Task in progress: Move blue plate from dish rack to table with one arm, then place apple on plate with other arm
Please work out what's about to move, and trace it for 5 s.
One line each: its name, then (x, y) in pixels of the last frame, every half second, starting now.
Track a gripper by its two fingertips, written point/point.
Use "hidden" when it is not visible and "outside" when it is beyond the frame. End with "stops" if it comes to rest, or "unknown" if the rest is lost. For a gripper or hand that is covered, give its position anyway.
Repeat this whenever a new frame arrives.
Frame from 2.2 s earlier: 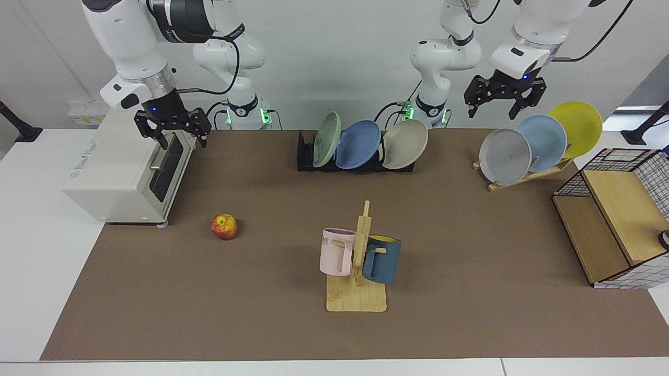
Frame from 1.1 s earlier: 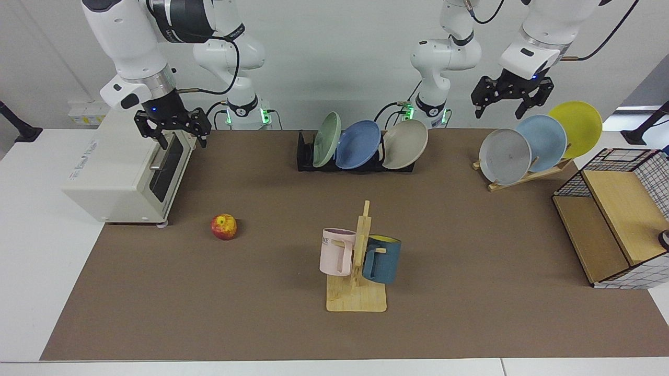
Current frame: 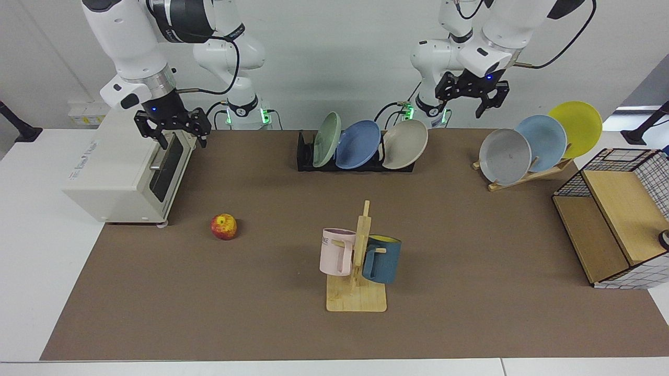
blue plate: (358, 144) (358, 144) (358, 144) (358, 144) (358, 144) (363, 143) (377, 161) (385, 182) (377, 202) (360, 209) (347, 214)
robot's left gripper: (442, 110)/(476, 115) (398, 130)/(427, 137) (381, 133)/(407, 140) (364, 137)/(389, 144) (362, 138)/(378, 142) (377, 140)/(380, 141) (393, 144)/(397, 145) (402, 182)/(406, 183) (399, 204)/(402, 205) (380, 207)/(383, 208) (373, 205)/(383, 209)
robot's right gripper: (168, 147)/(204, 146) (168, 147)/(204, 145) (168, 147)/(203, 146) (168, 147)/(204, 146) (168, 147)/(204, 145) (168, 147)/(204, 146) (168, 147)/(204, 145) (165, 148)/(201, 146) (170, 190)/(205, 188) (189, 225)/(220, 222) (207, 228)/(237, 225)

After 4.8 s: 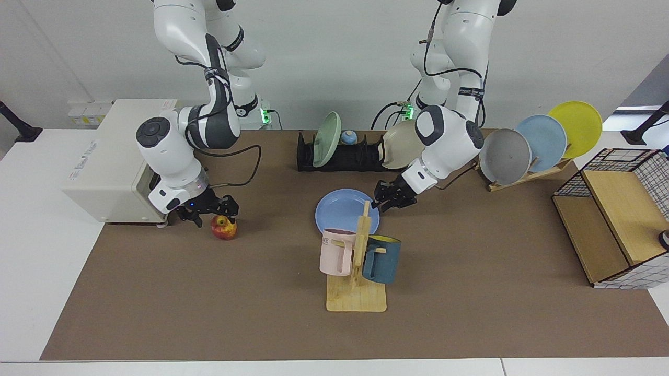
red and yellow apple: (224, 227) (224, 227) (224, 227) (228, 227) (261, 219) (329, 197) (345, 204) stops
robot's left gripper: (373, 206)/(382, 209) (377, 205)/(393, 209) (408, 188)/(430, 191) (445, 139)/(481, 142) (452, 120)/(489, 123) (459, 120)/(495, 123) (468, 122)/(505, 124) stops
robot's right gripper: (202, 225)/(233, 222) (208, 232)/(238, 229) (211, 230)/(239, 226) (216, 231)/(238, 228) (252, 221)/(276, 220) (318, 200)/(341, 197) (333, 210)/(355, 206) (335, 209)/(356, 205) (332, 208)/(359, 203) (310, 206)/(340, 203) (226, 166)/(260, 164)

